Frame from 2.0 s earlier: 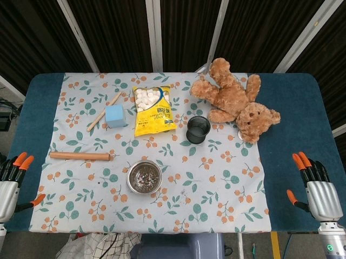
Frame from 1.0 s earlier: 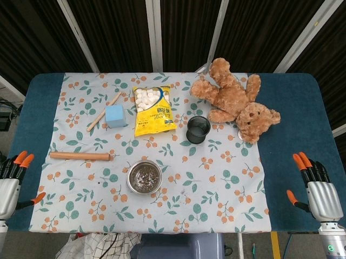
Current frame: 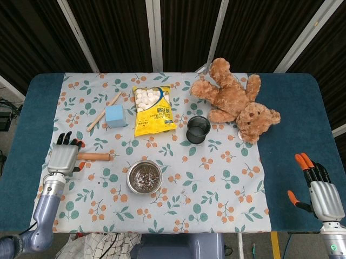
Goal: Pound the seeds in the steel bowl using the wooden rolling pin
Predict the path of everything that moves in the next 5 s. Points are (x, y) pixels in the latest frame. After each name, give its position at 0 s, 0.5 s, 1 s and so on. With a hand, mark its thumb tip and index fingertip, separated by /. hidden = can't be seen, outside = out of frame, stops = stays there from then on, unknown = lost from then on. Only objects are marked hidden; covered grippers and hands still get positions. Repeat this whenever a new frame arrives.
wooden rolling pin: (80, 156) (80, 156) (80, 156) (80, 156) (80, 163) (83, 160) (85, 156) (84, 153) (88, 149) (93, 146) (115, 147)
left robot hand: (84, 162)/(84, 146) (95, 161)/(94, 147) (102, 162)/(101, 148) (104, 162)/(103, 149) (104, 161)/(103, 152) (105, 156)/(103, 147) (102, 152)/(99, 143) (94, 147)/(89, 137) (94, 143)/(89, 134) (98, 141)/(94, 133) (119, 144)/(116, 136)

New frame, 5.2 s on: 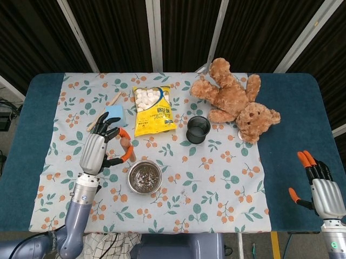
wooden rolling pin: (128, 149) (149, 162) (147, 169) (145, 171) stops
left robot hand: (132, 146)/(129, 139) (153, 160)/(151, 152) (152, 165)/(150, 156) (150, 166)/(148, 158) (150, 167)/(148, 159) (151, 166)/(149, 158) (151, 166)/(150, 159) (151, 168)/(150, 160) (152, 168)/(150, 161) (151, 169)/(149, 161) (149, 168)/(147, 160)

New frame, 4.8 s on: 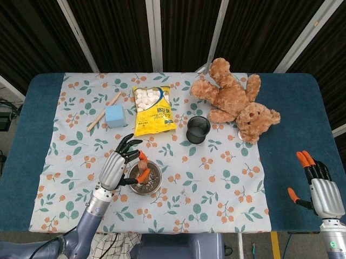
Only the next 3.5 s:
wooden rolling pin: (144, 172) (146, 168) (142, 166) (117, 147) (78, 141) (74, 142) (82, 139) (97, 138)
left robot hand: (149, 169)/(147, 161) (150, 166)/(148, 159) (146, 163)/(145, 156) (124, 146)/(122, 138) (94, 139)/(91, 129) (93, 141)/(94, 131) (98, 143)/(102, 128) (98, 147)/(103, 125)

